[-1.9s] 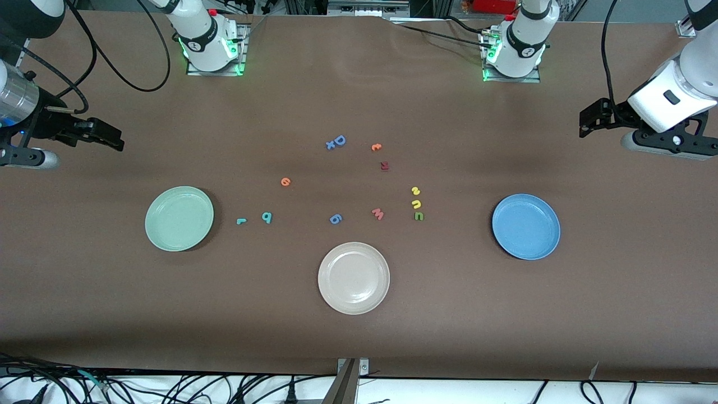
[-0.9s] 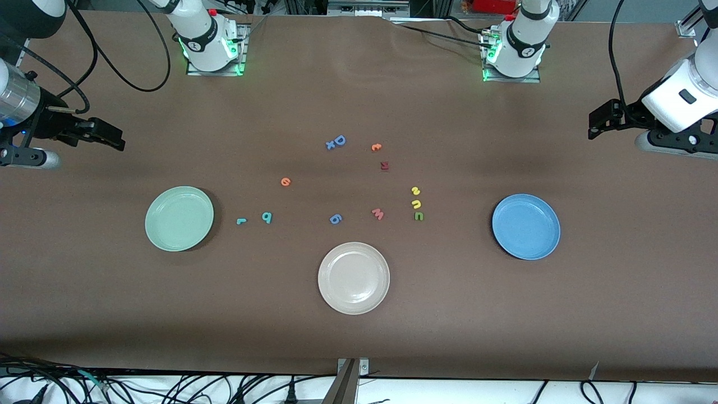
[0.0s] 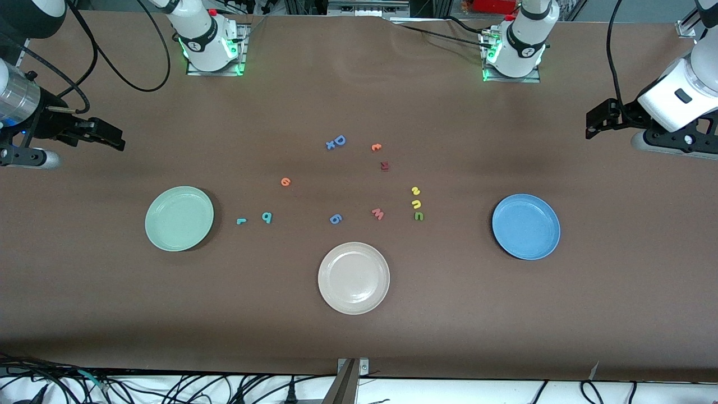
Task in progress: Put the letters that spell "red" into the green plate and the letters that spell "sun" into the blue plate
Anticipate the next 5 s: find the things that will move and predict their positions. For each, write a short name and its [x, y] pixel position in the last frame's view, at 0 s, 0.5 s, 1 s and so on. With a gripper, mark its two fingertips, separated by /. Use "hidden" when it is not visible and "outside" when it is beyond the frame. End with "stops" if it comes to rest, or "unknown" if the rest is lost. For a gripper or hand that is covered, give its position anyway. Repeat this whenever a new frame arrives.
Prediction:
robot's left gripper: [588, 135]/[633, 141] [591, 134]/[637, 142] [592, 134]/[637, 142] [591, 134]/[637, 142] [591, 134]/[637, 142] [591, 134]/[637, 141] [589, 135]/[634, 143] [589, 136]/[634, 143] [583, 139]/[628, 147] [550, 145]/[592, 157] [506, 174]/[542, 188]

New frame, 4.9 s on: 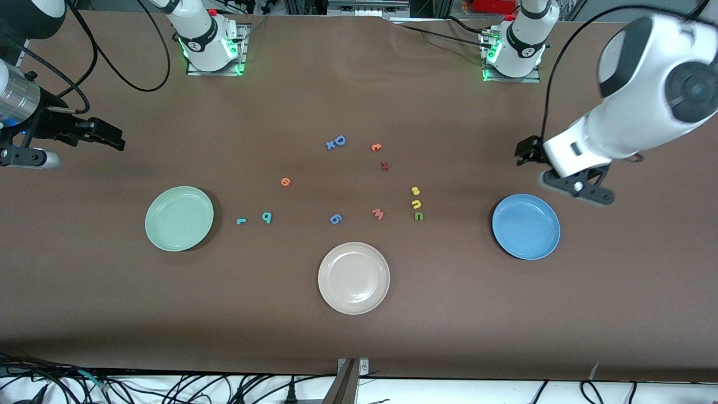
robot's left gripper: [519, 163]/[556, 176] [469, 196]/[503, 206] [426, 204]/[458, 209] [416, 215]/[446, 218] [406, 214]/[435, 218] [409, 214]/[426, 216] [415, 218]/[423, 219] [434, 225]/[442, 226] [480, 235]/[488, 238] [520, 241]/[528, 245] [517, 239]/[527, 244]
robot's right gripper: [80, 143]/[122, 147] [80, 143]/[122, 147] [83, 143]/[124, 147] [110, 163]/[148, 167] [170, 180]/[204, 188] [208, 201]/[238, 209] [238, 209]/[265, 220] [250, 210]/[275, 221] [254, 210]/[277, 220] [263, 217]/[271, 220] [262, 216]/[269, 219]

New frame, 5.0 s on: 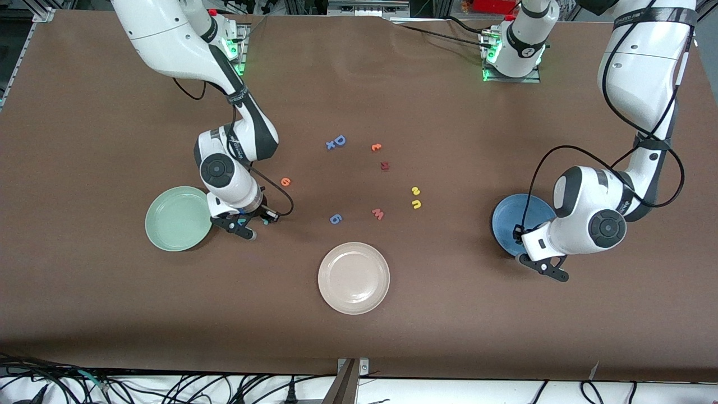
teal letter d: [267, 217] hidden hidden hidden hidden hidden hidden hidden hidden hidden [185, 229]
robot's left gripper: [517, 240]/[526, 244] [504, 235]/[530, 247] [465, 226]/[494, 235] [411, 204]/[441, 207] [408, 202]/[437, 205] [404, 201]/[432, 203] [408, 202]/[423, 203] [412, 204]/[421, 204] [446, 212]/[456, 213] [514, 212]/[523, 216] [521, 204]/[530, 207]
robot's right gripper: [262, 216]/[270, 220] [247, 221]/[255, 224] [206, 220]/[215, 222] [174, 220]/[183, 221] [169, 219]/[196, 221] [196, 219]/[226, 224] [208, 223]/[237, 230] [218, 225]/[246, 235] [226, 225]/[253, 234] [227, 220]/[253, 230] [232, 220]/[253, 227]

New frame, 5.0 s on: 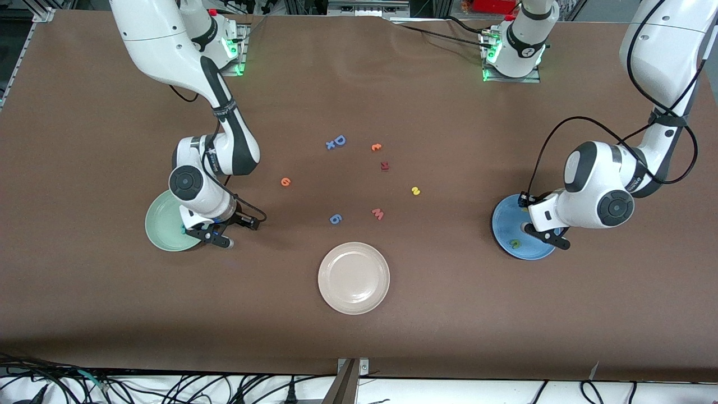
robot's left gripper: [521, 204]/[530, 207] [520, 202]/[533, 209] [496, 194]/[522, 207] [436, 175]/[466, 182] [403, 173]/[431, 179] [405, 184]/[432, 191] [403, 185]/[430, 193] [406, 187]/[425, 192] [414, 193]/[422, 194] [451, 204]/[460, 207] [506, 216]/[515, 220]
robot's right gripper: [233, 220]/[252, 227] [237, 221]/[250, 226] [239, 221]/[247, 224] [239, 219]/[246, 222] [237, 220]/[245, 222] [201, 223]/[209, 224] [170, 220]/[183, 222] [176, 217]/[205, 222] [221, 213]/[247, 223] [252, 201]/[276, 213] [270, 187]/[292, 200]

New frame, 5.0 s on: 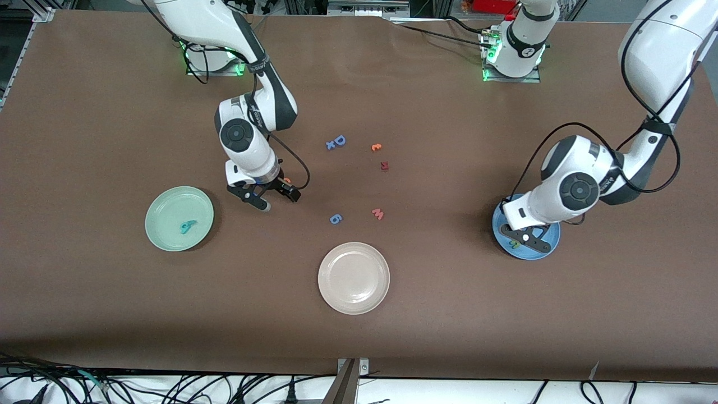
orange letter e: [285, 182] hidden hidden hidden hidden hidden [183, 212] stops
robot's left gripper: [508, 216]/[517, 220] [506, 212]/[522, 221] [498, 213]/[526, 230] [528, 217]/[561, 231] [564, 193]/[604, 208] [585, 177]/[631, 187] [578, 153]/[624, 161] [577, 140]/[622, 147] stops
robot's right gripper: [270, 186]/[293, 199] [273, 180]/[295, 192] [281, 183]/[292, 189] [283, 185]/[290, 188] [259, 197]/[266, 201] [200, 205]/[209, 208] [166, 205]/[183, 209] [165, 200]/[196, 206] [164, 189]/[197, 197] [157, 184]/[193, 190] [117, 155]/[154, 162]

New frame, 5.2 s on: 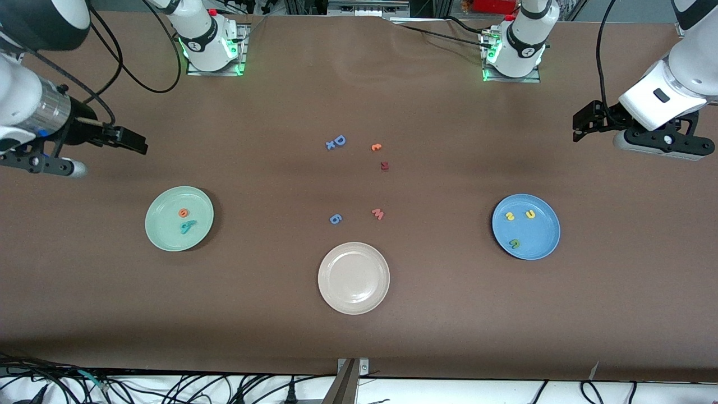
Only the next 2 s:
robot's right gripper: [104, 143]/[144, 150] [86, 134]/[127, 138] [74, 134]/[116, 137] stops

